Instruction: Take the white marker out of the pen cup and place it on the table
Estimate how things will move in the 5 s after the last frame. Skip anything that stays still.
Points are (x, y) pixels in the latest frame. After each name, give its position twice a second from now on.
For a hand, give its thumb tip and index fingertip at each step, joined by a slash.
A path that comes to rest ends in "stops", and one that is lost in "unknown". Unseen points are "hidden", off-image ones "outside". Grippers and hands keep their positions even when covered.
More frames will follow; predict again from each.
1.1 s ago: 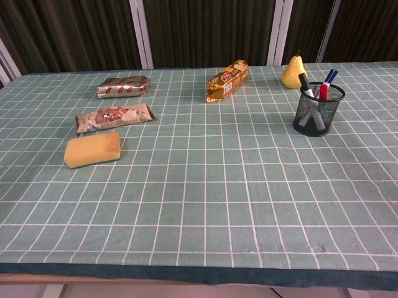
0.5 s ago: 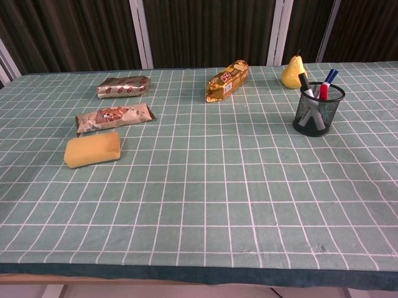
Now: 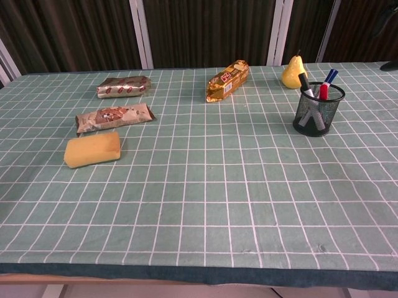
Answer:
white marker with black cap: (312, 102) (312, 102) (312, 102) (310, 102) (309, 100) (306, 82) (293, 48) (290, 90) (297, 121) (289, 140) (284, 144)
marker with blue cap: (318, 97) (318, 97) (318, 97) (314, 97) (310, 96) stops
black five-fingered robot hand: (374, 35)/(381, 68) (321, 52)/(323, 63) (297, 71)/(297, 80) (291, 81)/(291, 88) (292, 81)/(298, 86) (294, 60)/(301, 65) (284, 16)/(292, 23) (276, 65)/(285, 67) (276, 104)/(284, 105) (260, 117)/(270, 128) (264, 77)/(274, 107)

